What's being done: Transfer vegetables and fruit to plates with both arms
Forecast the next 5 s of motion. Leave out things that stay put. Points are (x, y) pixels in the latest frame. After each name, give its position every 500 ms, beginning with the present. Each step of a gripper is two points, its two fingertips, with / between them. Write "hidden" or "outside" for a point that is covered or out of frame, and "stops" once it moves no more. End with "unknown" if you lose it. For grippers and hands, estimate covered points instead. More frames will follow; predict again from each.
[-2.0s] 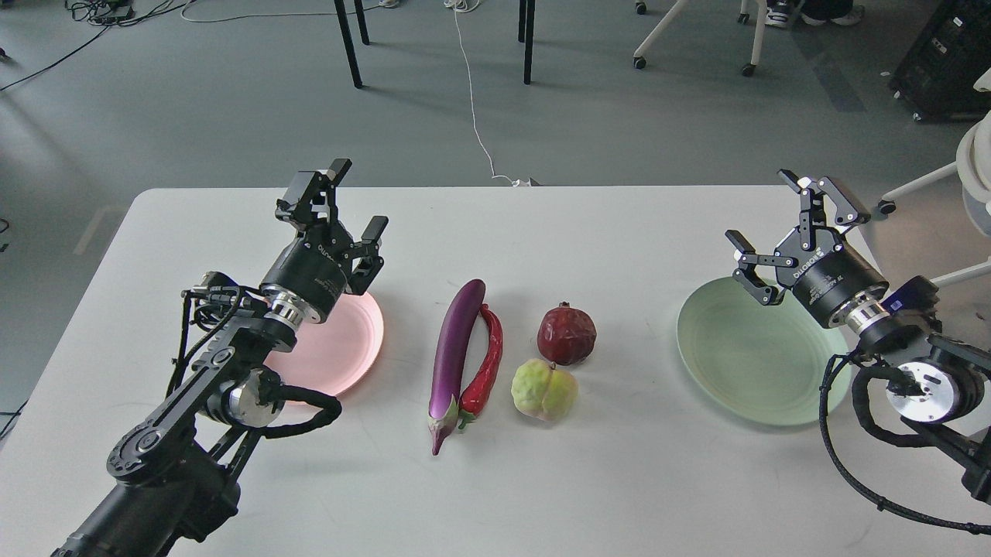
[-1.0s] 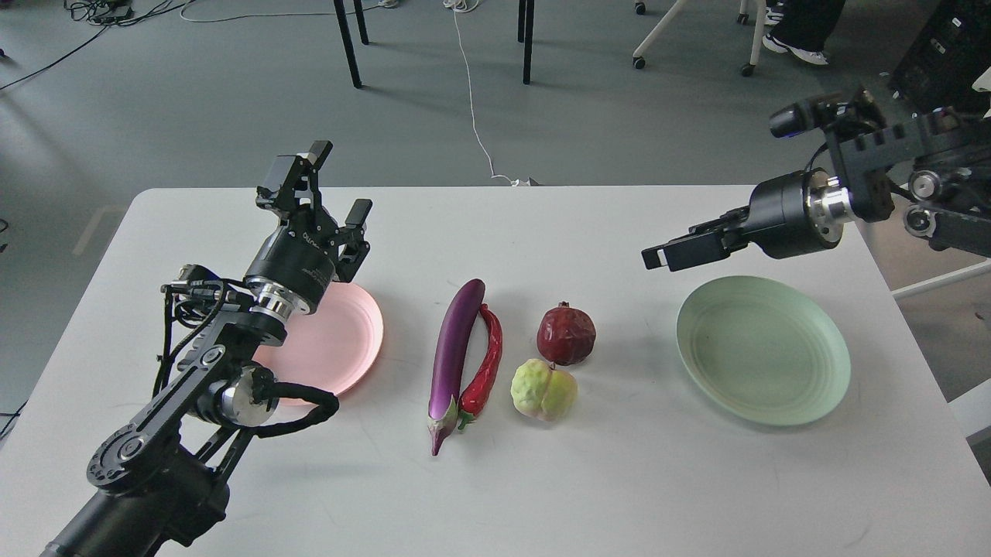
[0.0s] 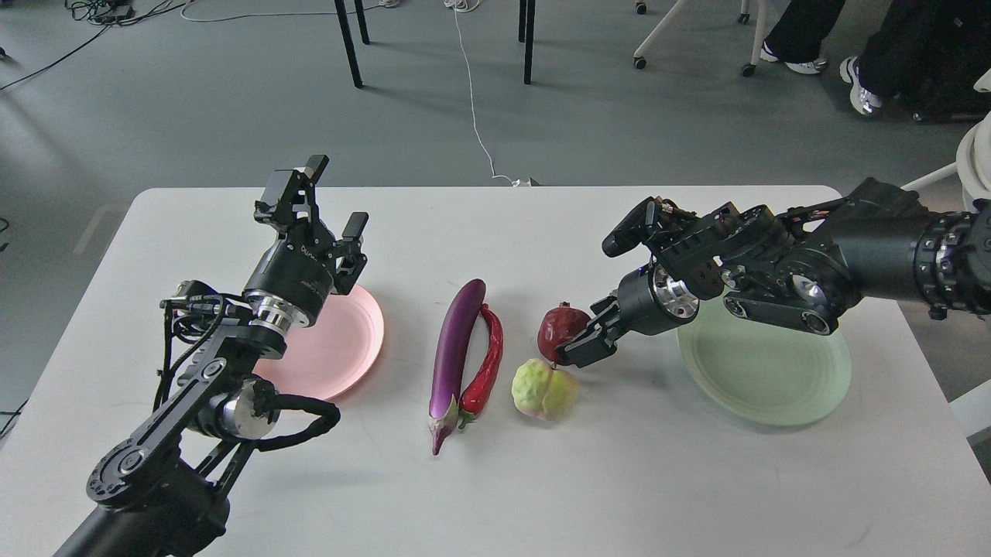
dark red pomegranate: (567, 334) (565, 334) (728, 265) (819, 306) (800, 315) stops
bumpy yellow-green fruit: (545, 390) (545, 390) (545, 390) (545, 390) (545, 390) (545, 390) (545, 390) (545, 390) (596, 351) (687, 290) (777, 347)
robot's right gripper: (560, 355)/(592, 319) (566, 347)/(579, 332) (729, 267)/(746, 253) (825, 330)/(853, 309) (790, 335)/(833, 303) (707, 251)/(749, 216) (568, 381)/(596, 334) (513, 403)/(540, 358) (525, 397)/(536, 379) (645, 292)/(657, 273) (756, 362)/(782, 330)

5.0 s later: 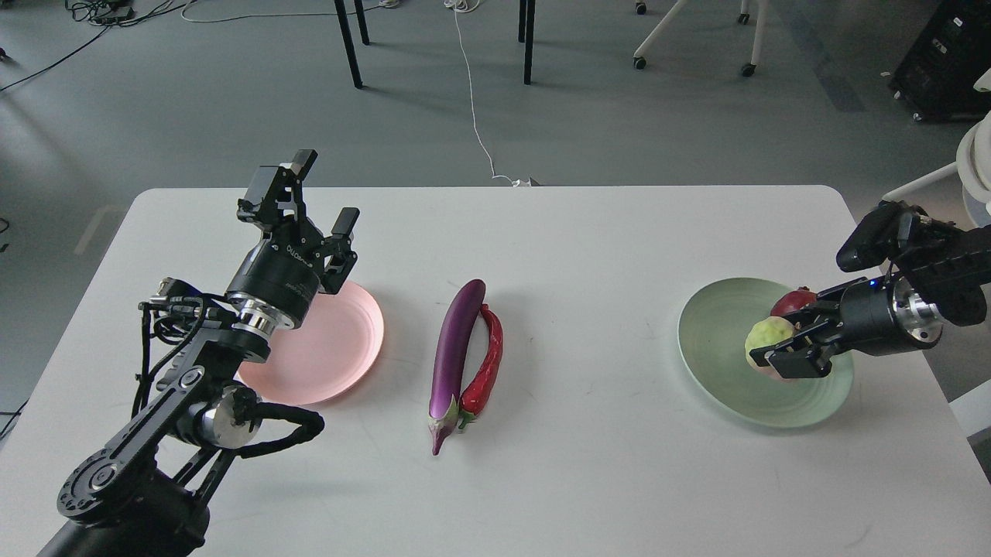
bumpy yellow-green fruit: (777, 347) (759, 359) stops
long purple eggplant: (452, 362) (452, 362) (452, 362) (452, 362) (452, 362) (454, 364) (446, 355) (380, 287) (297, 337) (279, 355) (274, 354)
robot's left gripper: (315, 154)/(358, 207) (309, 151)/(351, 205) (377, 138)/(387, 190) (497, 300)/(449, 275) (503, 329)/(455, 301) (494, 337)/(459, 319) (476, 319)/(470, 316) (409, 232)/(402, 229) (331, 312)/(289, 298) (412, 286)/(363, 267) (550, 355)/(501, 323)
robot's right gripper: (756, 360)/(780, 331) (728, 322)/(766, 288) (766, 128)/(744, 191) (811, 136)/(760, 196) (813, 146)/(763, 205) (828, 147)/(777, 207) (845, 153)/(794, 213) (840, 155)/(789, 214) (840, 158)/(789, 218) (842, 164)/(792, 223) (845, 166)/(796, 225)

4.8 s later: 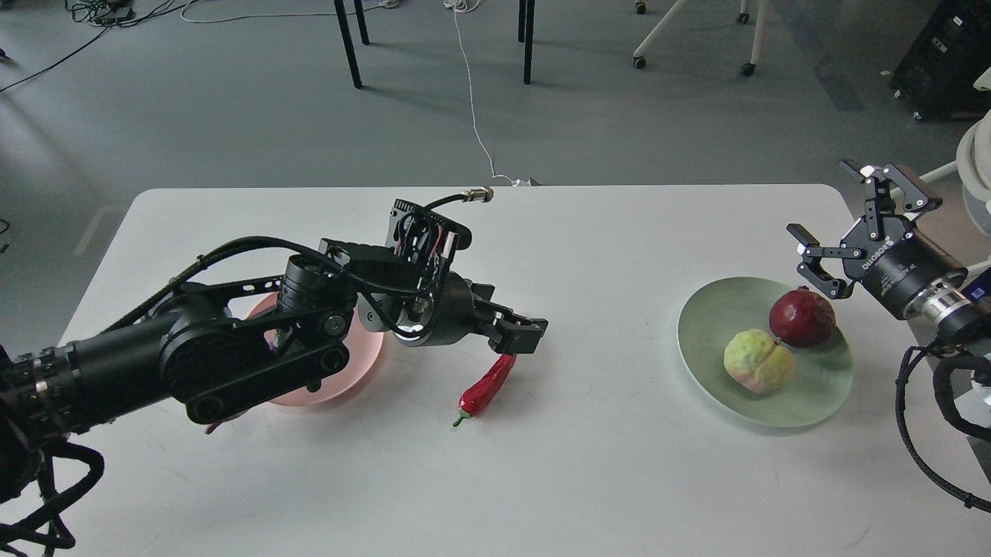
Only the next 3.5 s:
red chili pepper: (495, 371) (495, 371) (495, 367) (509, 332) (397, 325) (356, 337) stops
robot's left gripper: (540, 333)/(491, 304) (547, 383)/(505, 351) (520, 368)/(505, 357) (538, 347)/(532, 343) (403, 306)/(394, 304) (378, 311)/(322, 309) (456, 139)/(437, 191) unknown
robot's right gripper: (843, 164)/(793, 223) (847, 166)/(797, 225) (849, 168)/(799, 227) (851, 168)/(802, 227) (851, 168)/(801, 227) (856, 163)/(806, 223) (822, 131)/(771, 191) unknown

